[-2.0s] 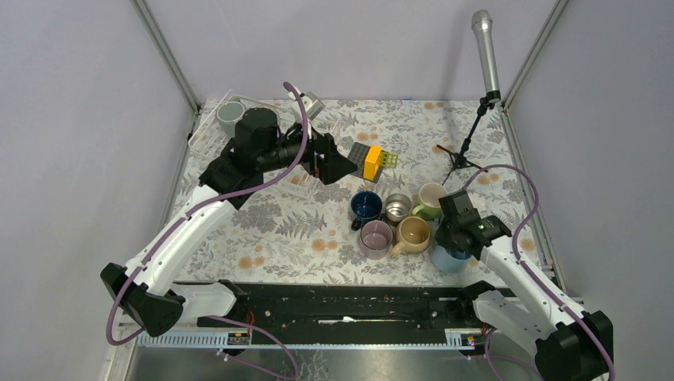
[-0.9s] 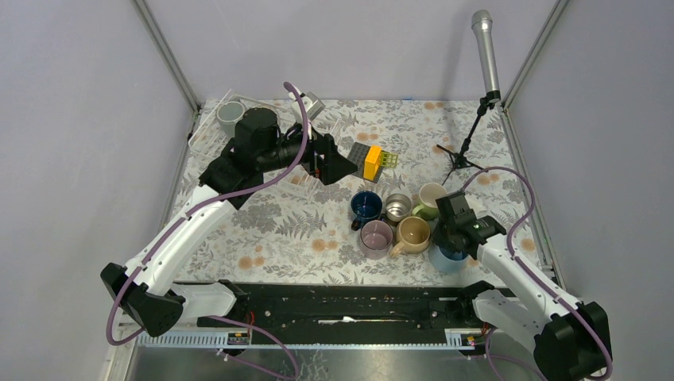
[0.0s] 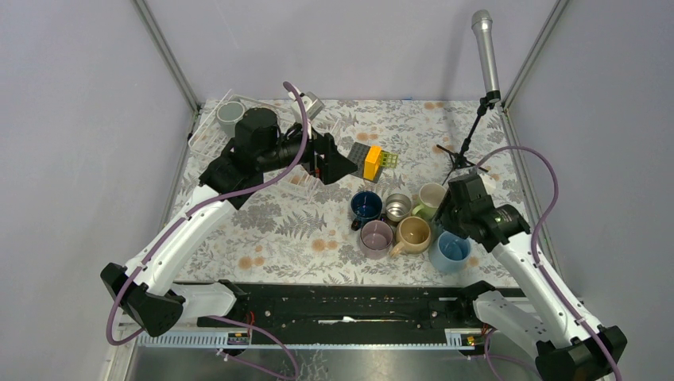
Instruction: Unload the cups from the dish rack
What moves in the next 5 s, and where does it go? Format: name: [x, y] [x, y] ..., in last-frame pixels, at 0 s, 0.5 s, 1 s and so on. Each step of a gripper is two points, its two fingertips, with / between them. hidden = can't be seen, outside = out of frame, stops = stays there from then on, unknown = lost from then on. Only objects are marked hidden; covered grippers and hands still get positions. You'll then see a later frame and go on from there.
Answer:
robot's left gripper: [338, 148]/[358, 165] [316, 141]/[344, 148] [254, 119]/[284, 107] [242, 110]/[269, 98] [250, 103]/[276, 97] [254, 105]/[279, 100] [257, 105]/[282, 100] [255, 106]/[281, 101] [256, 106]/[282, 101] [265, 108]/[290, 105] [270, 113]/[296, 111]
robot's right gripper: [434, 218]/[448, 225] [409, 196]/[437, 208] [389, 189]/[416, 197] [383, 189]/[410, 195] [382, 191]/[409, 196] [381, 192]/[408, 198] [381, 195]/[408, 200] [382, 197]/[409, 203] stops

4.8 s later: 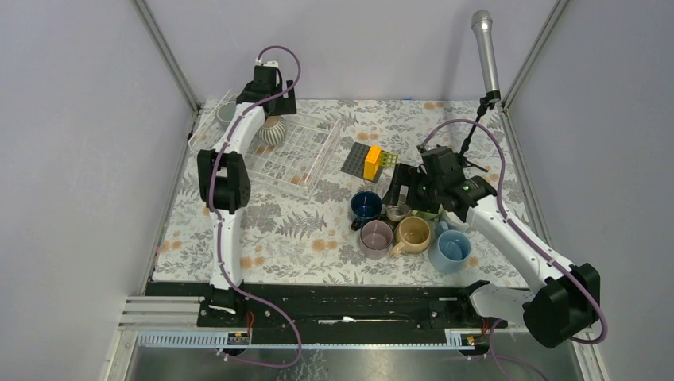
striped ribbed mug: [273, 130] [275, 137] [277, 143] [277, 144] [277, 144] [278, 146] [279, 148] [281, 156] stops
robot's left gripper: [266, 112]/[292, 110] [277, 116]/[303, 115] [284, 125]/[310, 126] [283, 125]/[310, 126] [276, 117]/[303, 116] [273, 128]/[300, 126] [282, 130]/[309, 130] [291, 140]/[316, 143] [288, 139]/[302, 143] stops

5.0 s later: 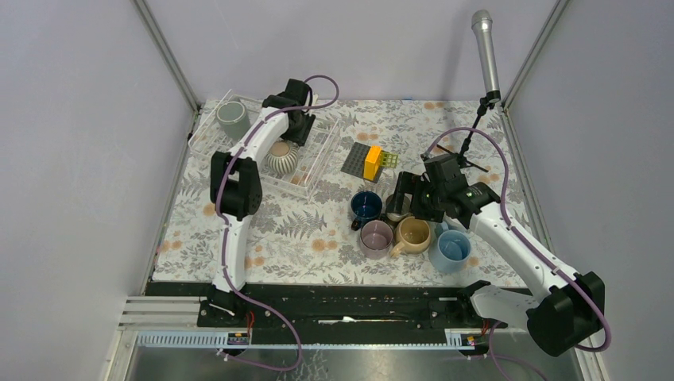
robot's left gripper: [288, 140]/[300, 145] [290, 146]/[297, 149] [290, 145]/[294, 147] [280, 129]/[285, 129] [279, 125]/[284, 126] [280, 129]/[286, 129] [279, 132]/[284, 133] [277, 134]/[283, 134] [272, 140]/[281, 140] stops

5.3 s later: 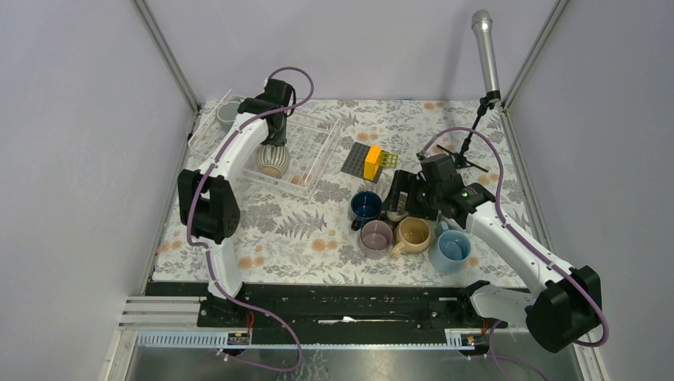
striped ribbed mug: [273, 160] [272, 161] [272, 160] [272, 159] [275, 157] [277, 142] [295, 131] [314, 130] [327, 143] [338, 160] [345, 164]
robot's left gripper: [266, 144]/[275, 145] [264, 146]/[273, 147] [265, 147]/[270, 147] [263, 145]/[267, 145] [266, 145]/[271, 145] [265, 134]/[270, 134] [283, 118]/[287, 119] [304, 118]/[309, 120] [315, 124]/[319, 126] [328, 144]/[332, 147] [333, 147]/[337, 150]
robot's right gripper: [382, 207]/[409, 213] [381, 208]/[408, 214] [381, 208]/[407, 214] [380, 207]/[407, 213] [379, 206]/[405, 212] [376, 200]/[402, 206] [366, 173]/[391, 174] [346, 148]/[366, 138] [343, 148]/[356, 133] [348, 150]/[359, 134] [346, 160]/[351, 148]

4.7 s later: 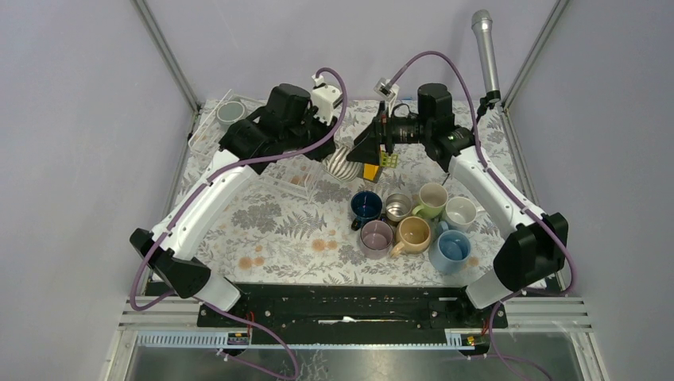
striped ribbed mug: [342, 162] [347, 165] [347, 164] [351, 163] [353, 163] [353, 163] [355, 165] [359, 167] [351, 193] [338, 216] [331, 236]
robot's left gripper: [331, 146]/[335, 149] [335, 149]/[339, 151] [337, 147]/[341, 150] [338, 145]/[342, 148] [339, 142]/[343, 145] [329, 126]/[352, 142] [326, 121]/[356, 138] [328, 117]/[359, 131] [308, 110]/[342, 116] [266, 96]/[302, 92] [267, 102]/[303, 98]
robot's right gripper: [347, 157]/[354, 142] [346, 161]/[348, 151] [346, 160]/[345, 153] [345, 155]/[344, 153] [346, 151]/[346, 151] [346, 152]/[346, 152] [344, 153]/[344, 153] [348, 160]/[348, 160] [336, 186]/[337, 186] [319, 217]/[320, 217] [314, 242]/[316, 241]

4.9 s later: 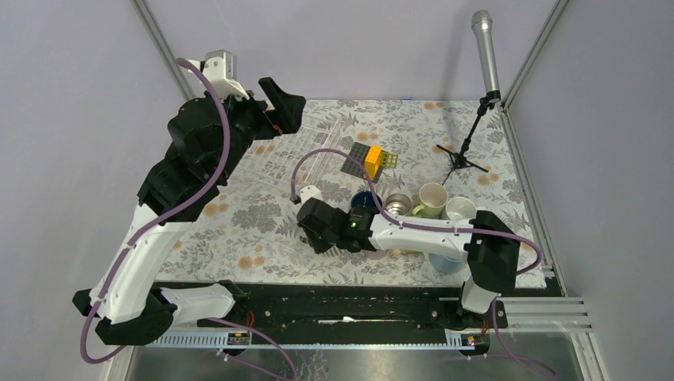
robot's left gripper: [267, 102]/[303, 97] [267, 104]/[304, 99] [273, 104]/[310, 99] [278, 104]/[314, 100] [280, 105]/[316, 100] [280, 104]/[316, 99] [253, 97]/[290, 85] [213, 110]/[240, 90] [218, 115]/[241, 97] [213, 114]/[235, 97] [215, 121]/[234, 104]
robot's right gripper: [312, 241]/[314, 240] [318, 246]/[319, 245] [317, 246]/[319, 245] [321, 248]/[324, 246] [317, 250]/[330, 243] [314, 247]/[335, 235] [313, 239]/[340, 224] [330, 216]/[357, 206] [337, 212]/[364, 201] stops

